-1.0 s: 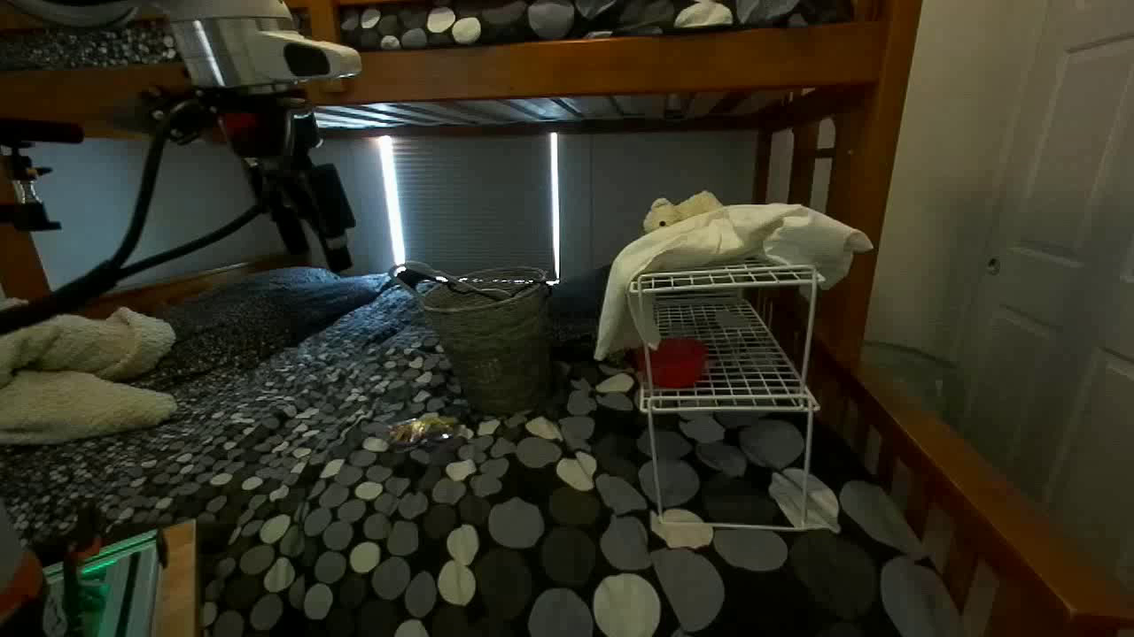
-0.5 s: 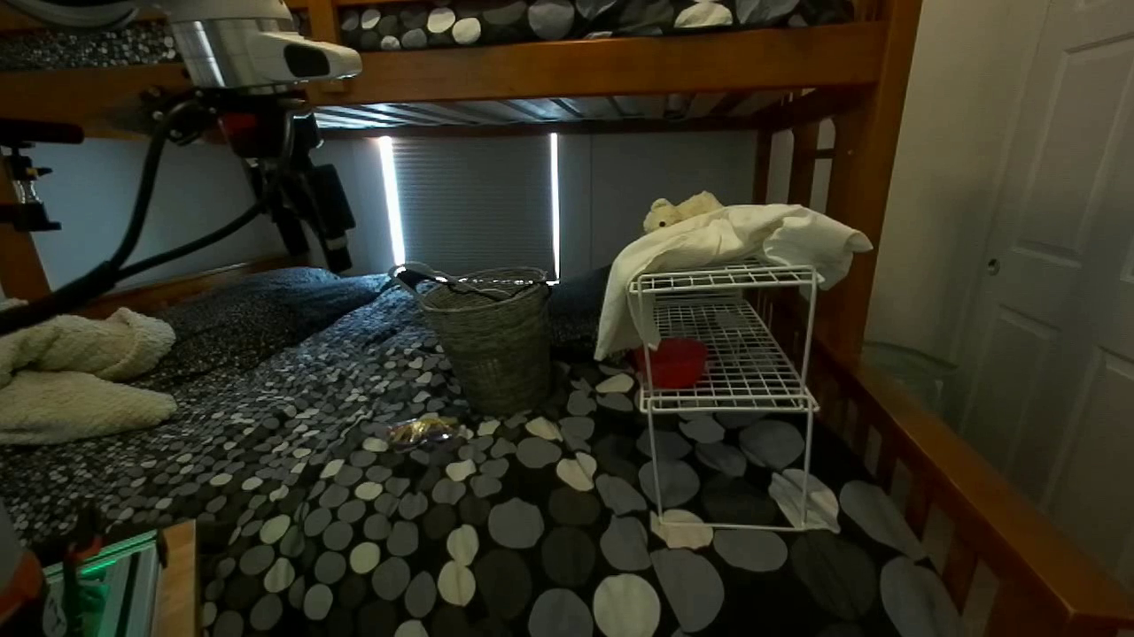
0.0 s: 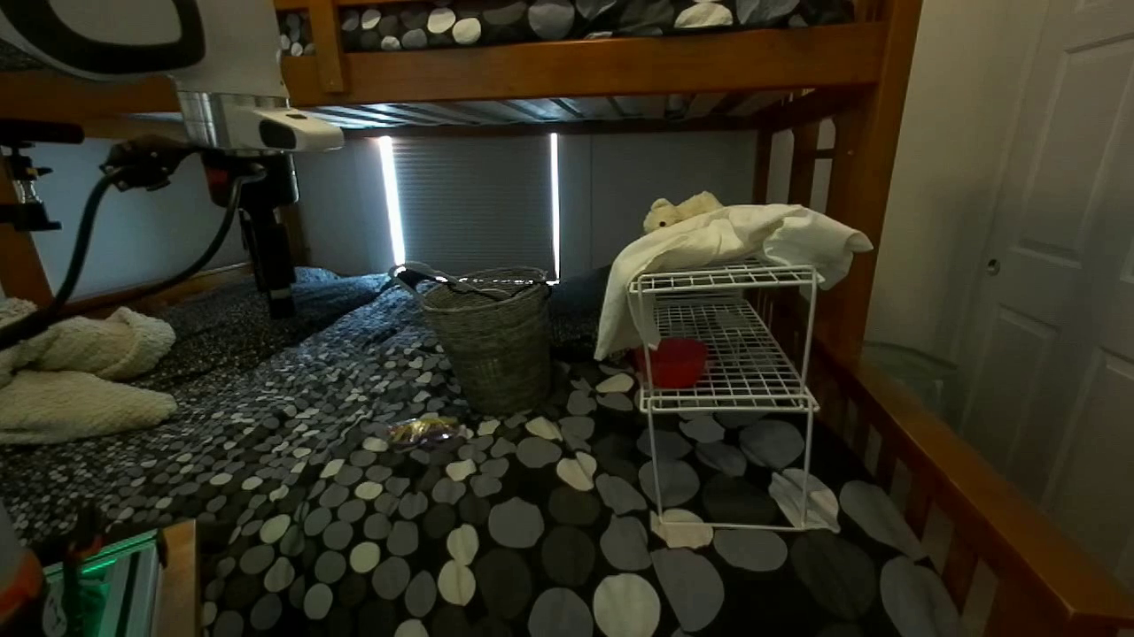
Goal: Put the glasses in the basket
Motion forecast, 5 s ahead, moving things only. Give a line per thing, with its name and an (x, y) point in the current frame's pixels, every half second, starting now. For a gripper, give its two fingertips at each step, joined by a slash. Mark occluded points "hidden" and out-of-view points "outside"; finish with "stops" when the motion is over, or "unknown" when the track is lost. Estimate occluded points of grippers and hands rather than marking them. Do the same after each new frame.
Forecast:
gripper: (284, 317)/(271, 292) (287, 339)/(284, 324) (289, 351)/(287, 337) (311, 342)/(308, 325) (386, 379)/(375, 347) (403, 434)/(391, 405) (406, 436)/(394, 408) (382, 428)/(374, 398) (386, 433)/(383, 412) (390, 432)/(390, 429) (389, 431)/(388, 427)

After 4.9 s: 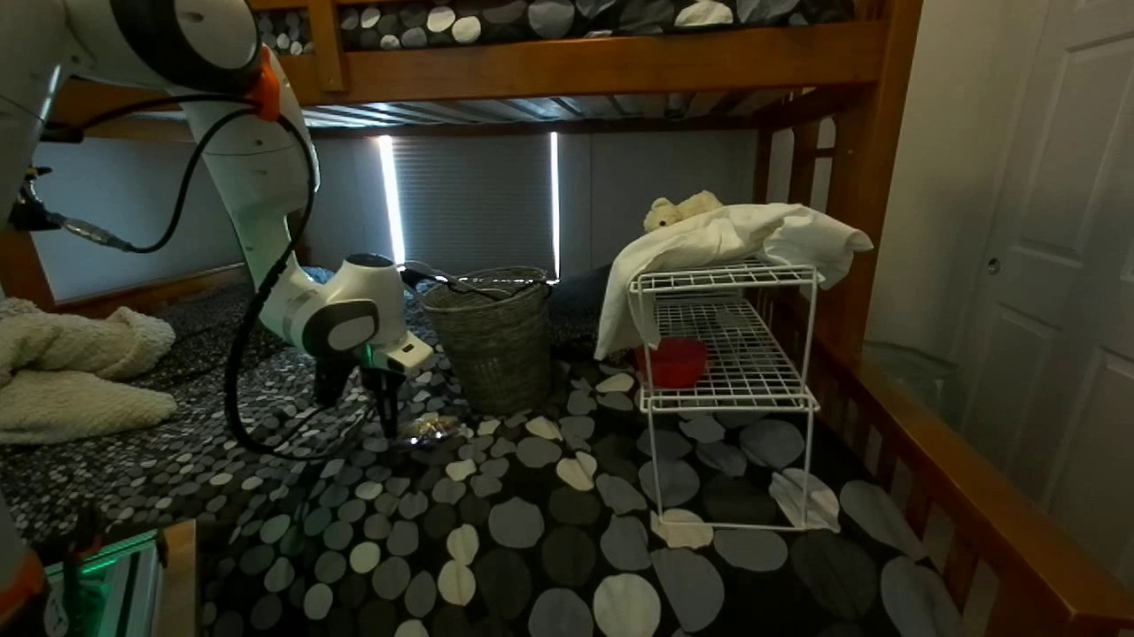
clear bag with colorful contents: (427, 432) (426, 432) (428, 431) (437, 421) (458, 386) (472, 338) (459, 248) (457, 214) hidden hidden hidden
gripper: (390, 431)/(390, 429) (384, 430)/(380, 410) (393, 441)/(389, 416) (396, 438)/(395, 429) (391, 405)/(390, 401) (452, 362)/(453, 357) (422, 260)/(421, 256) (426, 232)/(425, 228) (453, 231)/(451, 222) (464, 253)/(460, 222) (505, 240)/(505, 198)

